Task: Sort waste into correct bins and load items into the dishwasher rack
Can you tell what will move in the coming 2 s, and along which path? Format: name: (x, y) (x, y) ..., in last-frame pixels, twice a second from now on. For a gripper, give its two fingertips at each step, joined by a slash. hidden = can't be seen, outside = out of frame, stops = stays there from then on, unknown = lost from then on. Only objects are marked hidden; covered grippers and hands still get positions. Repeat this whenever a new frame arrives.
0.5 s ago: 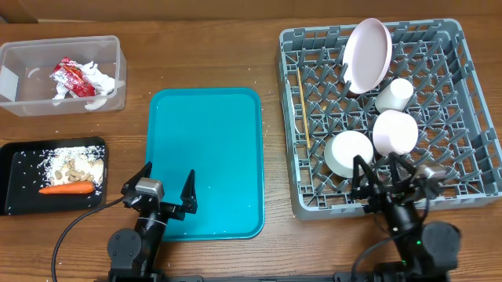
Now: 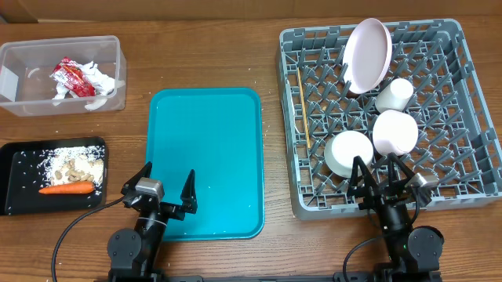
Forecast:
robot's right gripper: (361, 153)/(390, 154) (365, 154)/(400, 159) stops

